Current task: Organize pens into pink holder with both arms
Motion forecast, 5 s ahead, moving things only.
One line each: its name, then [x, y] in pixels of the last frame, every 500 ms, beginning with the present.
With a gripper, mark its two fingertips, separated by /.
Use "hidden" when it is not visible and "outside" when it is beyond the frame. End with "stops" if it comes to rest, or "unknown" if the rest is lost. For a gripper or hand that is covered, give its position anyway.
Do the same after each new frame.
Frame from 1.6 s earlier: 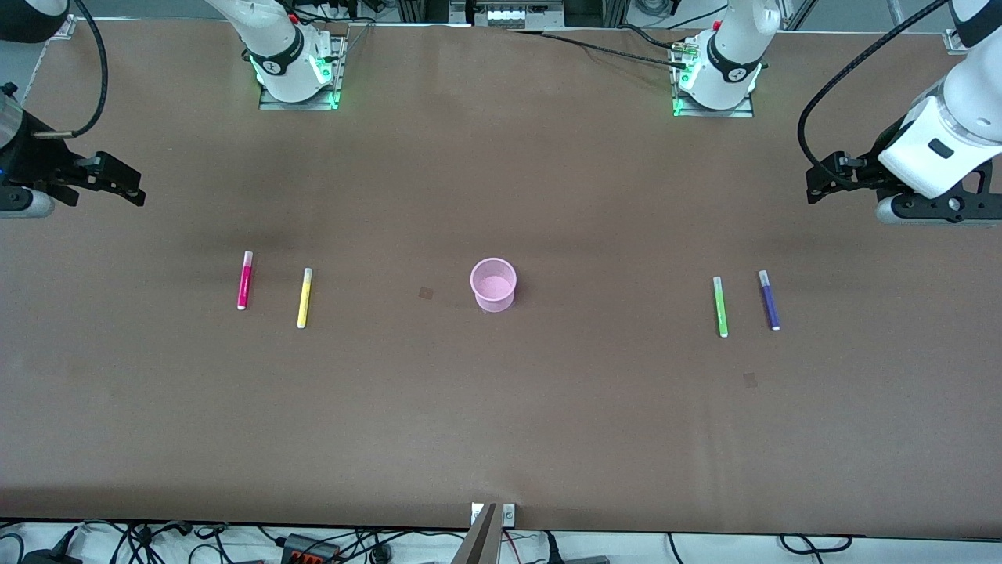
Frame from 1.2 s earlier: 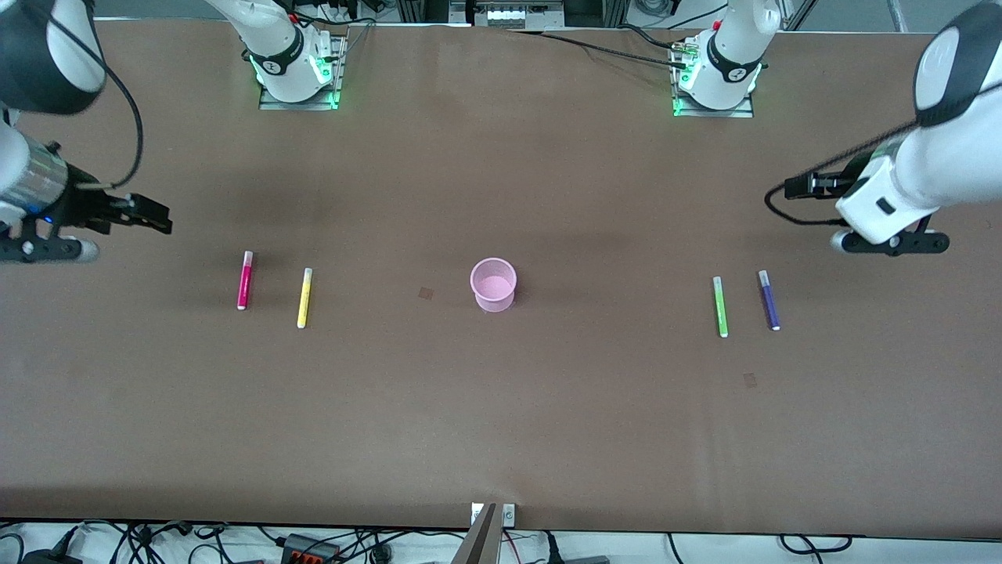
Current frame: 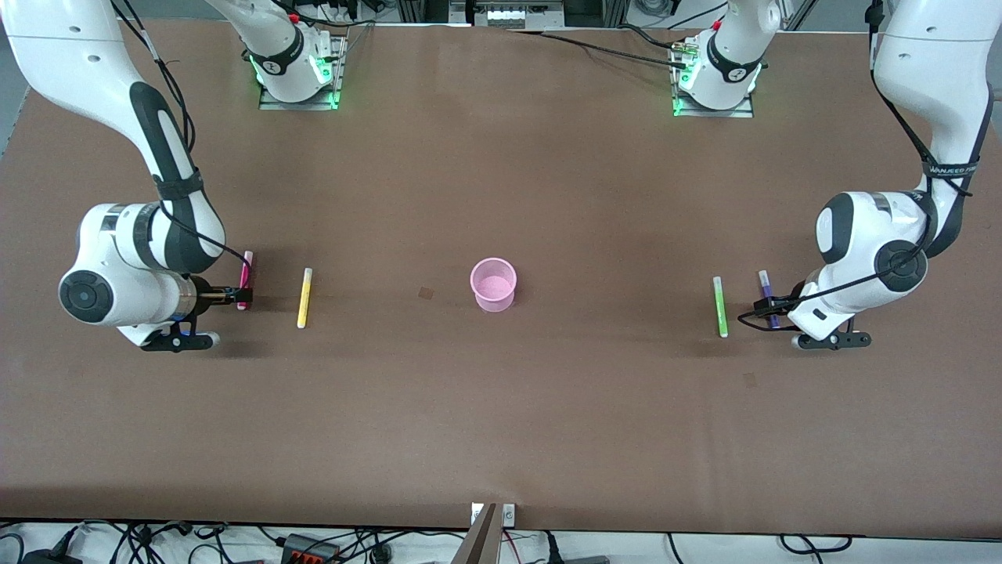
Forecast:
pink pen: [244, 280] [244, 280] [244, 280] [244, 280] [241, 281] [237, 282] [246, 289] [280, 290] [305, 295] [329, 298] [372, 300]
purple pen: [769, 299] [769, 299] [769, 299] [775, 301] [704, 297] [634, 294] [511, 280] [468, 272] [469, 267] [486, 278] [489, 286]
robot's left gripper: [759, 313]/[801, 311] [756, 312]/[790, 312] [761, 316]/[778, 317] [772, 318]/[780, 319] [759, 312]/[767, 316] [632, 289]/[638, 297] [487, 274]/[490, 284] [456, 272]/[457, 280] [456, 264]/[456, 271] [461, 256]/[462, 283] [489, 244]/[490, 289]
robot's right gripper: [203, 296]/[245, 296] [218, 298]/[254, 297] [225, 297]/[253, 296] [228, 297]/[251, 297] [237, 298]/[244, 298] [232, 303]/[240, 302] [243, 308]/[251, 305] [285, 308]/[292, 302] [309, 309]/[314, 302] [331, 311]/[336, 304] [371, 310]/[376, 301]

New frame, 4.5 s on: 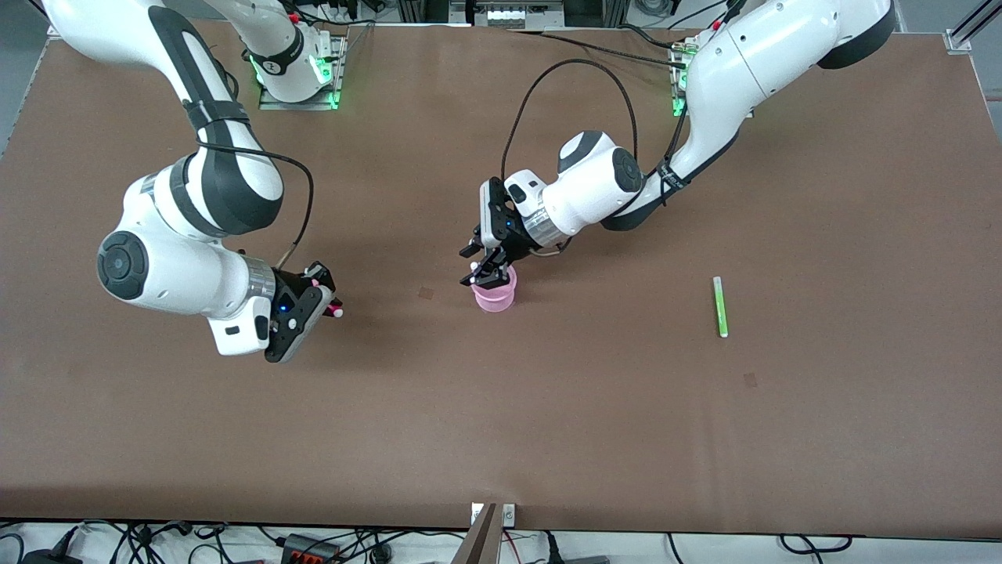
pink pen: [326, 298] [369, 300] [435, 287] [506, 267] [513, 273] [510, 279] [507, 282] [506, 282] [506, 282] hidden hidden
robot's left gripper: [461, 257]/[461, 282] [485, 244]/[485, 288] [545, 248]/[548, 295] [591, 254]/[604, 297] [681, 276]/[710, 311] [717, 298]/[762, 317] [754, 311]/[805, 326] [797, 296]/[856, 309] [817, 268]/[879, 273] [838, 238]/[899, 236] [832, 221]/[892, 222]
robot's right gripper: [330, 311]/[335, 304] [367, 310]/[372, 302] [440, 297]/[444, 288] [518, 273]/[521, 264] [521, 279]/[523, 271] [523, 281]/[525, 273] [521, 283]/[523, 275] [522, 283]/[524, 275] [519, 284]/[520, 276] stops

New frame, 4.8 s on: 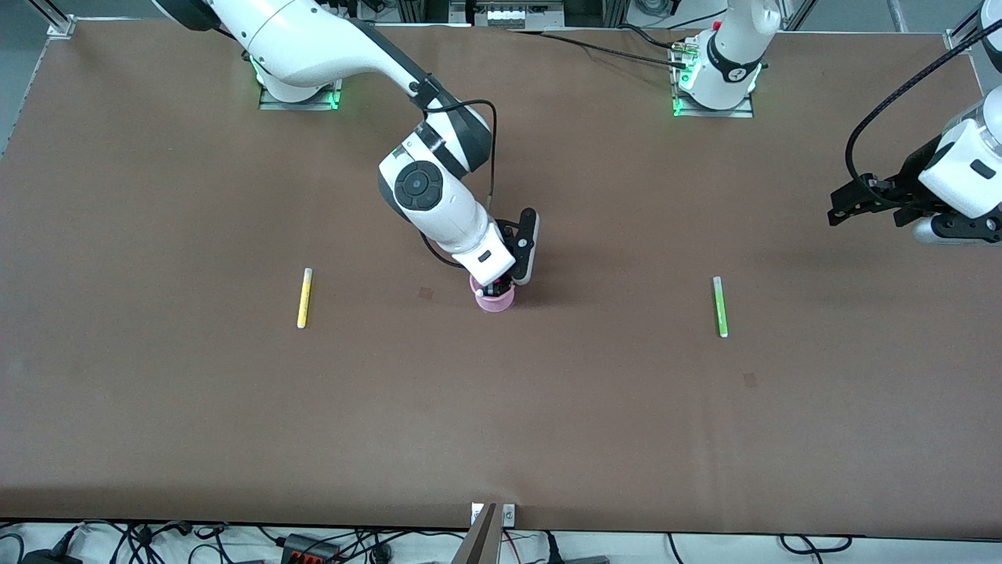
robot's right gripper: [514, 283]/[515, 276] [513, 284]/[514, 276] [509, 298]/[517, 264] [476, 283]/[500, 239] [367, 270]/[409, 240] [289, 242]/[340, 231] [177, 250]/[234, 254] [102, 246]/[162, 255] [46, 216]/[112, 221] [63, 198]/[126, 201] [69, 187]/[132, 187]

